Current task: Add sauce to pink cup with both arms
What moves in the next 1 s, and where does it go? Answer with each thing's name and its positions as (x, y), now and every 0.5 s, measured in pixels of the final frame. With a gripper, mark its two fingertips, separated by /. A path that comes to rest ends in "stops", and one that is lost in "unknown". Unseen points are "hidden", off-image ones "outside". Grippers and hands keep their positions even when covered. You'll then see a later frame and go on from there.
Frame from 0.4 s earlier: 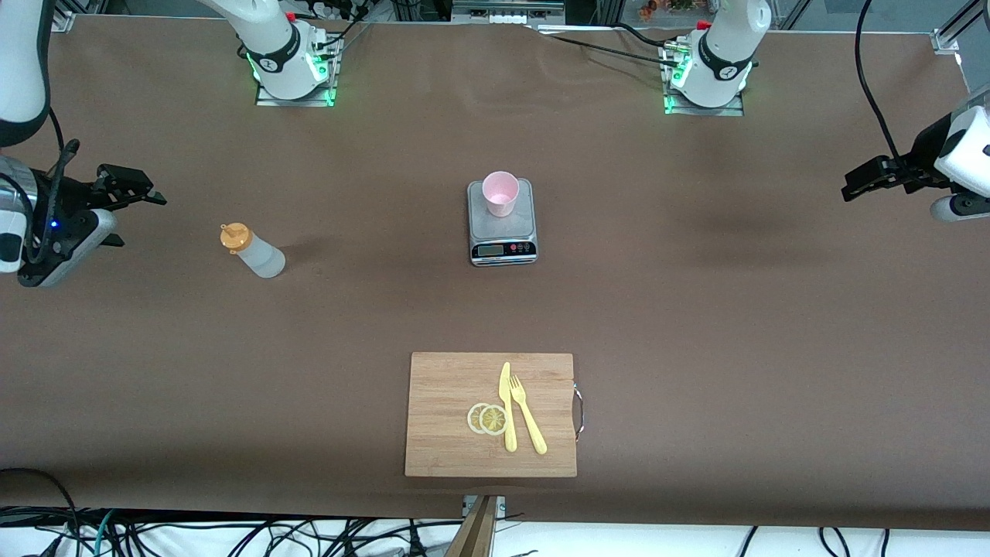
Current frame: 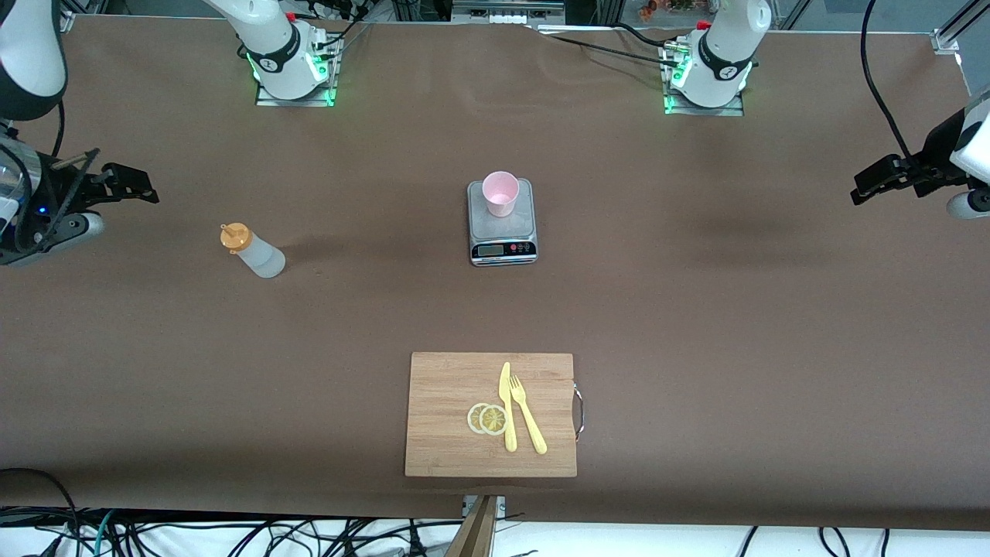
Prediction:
robot's right gripper: (101, 219)/(152, 198) (96, 186)/(151, 187) (84, 177)/(139, 183)

